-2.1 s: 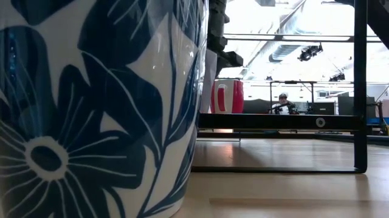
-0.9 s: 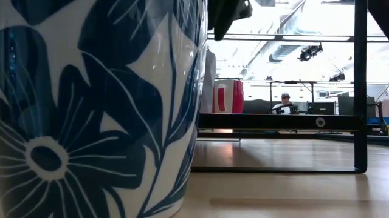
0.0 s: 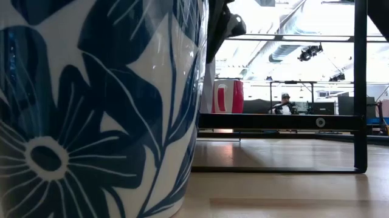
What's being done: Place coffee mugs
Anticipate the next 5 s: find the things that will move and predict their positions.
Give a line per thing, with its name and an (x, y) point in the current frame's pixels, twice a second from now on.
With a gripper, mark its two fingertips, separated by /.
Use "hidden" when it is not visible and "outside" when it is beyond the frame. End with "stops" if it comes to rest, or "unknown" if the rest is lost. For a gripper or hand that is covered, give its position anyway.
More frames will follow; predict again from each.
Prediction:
right gripper: (208, 63)/(202, 61) (205, 72)/(201, 69) (190, 72)/(185, 69) (188, 73)/(183, 70) (189, 75)/(185, 73) outside outside outside outside (311, 36)/(314, 35) (323, 52)/(327, 52)

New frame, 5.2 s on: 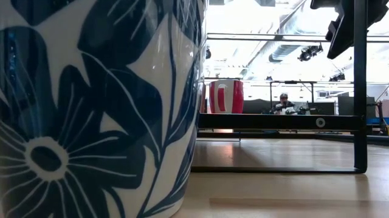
pale green mug: hidden hidden hidden hidden hidden (185, 48) (185, 58) (184, 69) (182, 72) (181, 74) (182, 76)
left gripper: outside outside outside outside outside (194, 33)/(185, 31) (196, 44)/(187, 41) (198, 54)/(188, 52) (197, 55)/(188, 53) (197, 56)/(188, 54) (198, 57)/(184, 54)
right gripper: (328, 58)/(332, 59) (331, 61)/(335, 61) (336, 67)/(340, 67) (333, 67)/(337, 68) (329, 67)/(333, 68) (330, 68)/(334, 69) (330, 68)/(334, 69) (331, 67)/(334, 68) (332, 67)/(336, 69) stops

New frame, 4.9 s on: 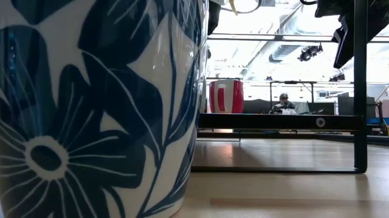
left gripper: (197, 57)/(187, 54) (198, 55)/(176, 52) (196, 36)/(172, 32) (194, 18)/(170, 15) outside outside outside outside outside outside outside
right gripper: (334, 68)/(338, 69) (335, 68)/(338, 69) (335, 67)/(339, 68) (343, 58)/(347, 59) (359, 40)/(363, 40) outside outside outside outside outside outside

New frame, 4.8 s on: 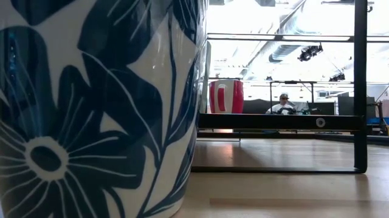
white mug with lettering: hidden hidden (368, 2) (321, 9) (294, 28) (277, 35) (277, 42) (277, 49) (277, 54) stops

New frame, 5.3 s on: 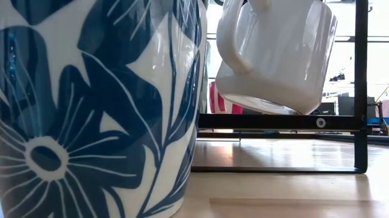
white mug with lettering: (276, 53) (277, 54) (286, 61) (286, 63) (283, 63) stops
right gripper: (281, 37)/(286, 39) (280, 38)/(289, 40) (275, 41)/(296, 42) (271, 33)/(289, 33) (268, 23)/(277, 22) (252, 20)/(252, 18) (240, 26)/(236, 24) (238, 33)/(233, 30) (236, 37)/(231, 34) (234, 41)/(229, 38) (232, 42)/(227, 39)

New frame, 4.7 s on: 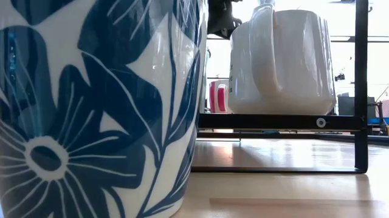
white mug with lettering: (281, 63) (281, 63) (290, 62) (300, 62) (301, 64) (295, 64) stops
right gripper: (232, 42)/(227, 39) (232, 42)/(227, 39) (236, 43)/(236, 42) (242, 45)/(247, 46) (245, 48)/(250, 48) (230, 29)/(234, 29) (268, 25)/(275, 23) (271, 27)/(282, 25) (265, 26)/(281, 26) (260, 28)/(278, 29) (255, 32)/(274, 33)

